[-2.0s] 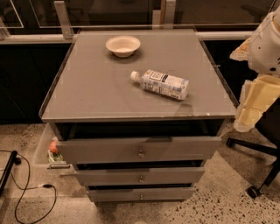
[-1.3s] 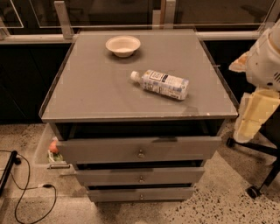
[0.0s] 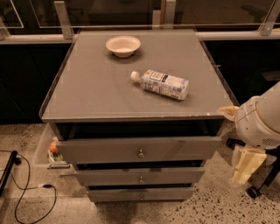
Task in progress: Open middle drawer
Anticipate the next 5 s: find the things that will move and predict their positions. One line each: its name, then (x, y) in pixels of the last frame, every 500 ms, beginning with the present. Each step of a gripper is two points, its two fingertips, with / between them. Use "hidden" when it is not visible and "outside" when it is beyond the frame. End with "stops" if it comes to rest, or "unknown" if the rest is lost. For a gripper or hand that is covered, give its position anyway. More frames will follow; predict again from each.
robot gripper: (217, 111)/(235, 185) (209, 130)/(227, 198) (203, 147)/(221, 209) (199, 163)/(217, 220) (194, 175)/(214, 222) (187, 176)/(204, 222) (185, 176)/(200, 222) (182, 175)/(196, 222) (179, 168)/(191, 214) (177, 163)/(186, 208) (176, 162)/(183, 204)

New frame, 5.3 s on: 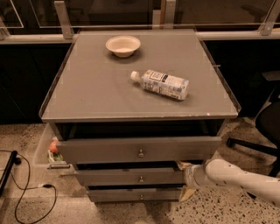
gray wooden drawer with metal knob: (140, 171) (140, 171) (140, 171) (140, 171) (140, 172) (139, 173) (139, 175) (139, 175) (139, 178) (139, 180) (139, 181)
robot gripper: (176, 161)/(180, 202) (174, 161)/(178, 201) (172, 162)/(176, 203) (171, 164)/(174, 195) (170, 166)/(171, 187) (169, 169)/(170, 184) (169, 171)/(170, 186) (169, 171)/(170, 187) (170, 176)/(171, 194) (170, 180)/(170, 196) (170, 181)/(170, 197)

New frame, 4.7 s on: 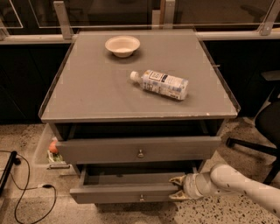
gray wooden drawer with metal knob: (139, 180) (139, 181) (139, 181) (139, 182) (139, 183) (139, 185) (139, 185) (139, 187) (139, 187) (139, 188) (139, 189)
robot gripper: (169, 181)/(169, 196) (170, 181)/(170, 197) (170, 182)/(170, 198) (170, 182)/(171, 201) (168, 185)/(170, 204) (168, 188)/(168, 204) (168, 189)/(168, 205) (169, 192)/(169, 208) (169, 191)/(169, 207) (170, 193)/(172, 215) (170, 195)/(172, 217)

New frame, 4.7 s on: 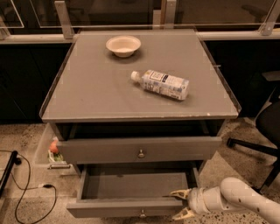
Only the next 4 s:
gray wooden drawer with metal knob: (139, 189) (139, 189) (139, 190) (139, 191) (139, 191) (139, 193) stops
robot gripper: (170, 194)/(173, 218) (171, 195)/(172, 217) (171, 197)/(171, 215) (171, 198)/(171, 214) (171, 198)/(171, 214) (171, 202)/(174, 222) (172, 204)/(175, 222) (173, 204)/(175, 222) (173, 202)/(179, 222)

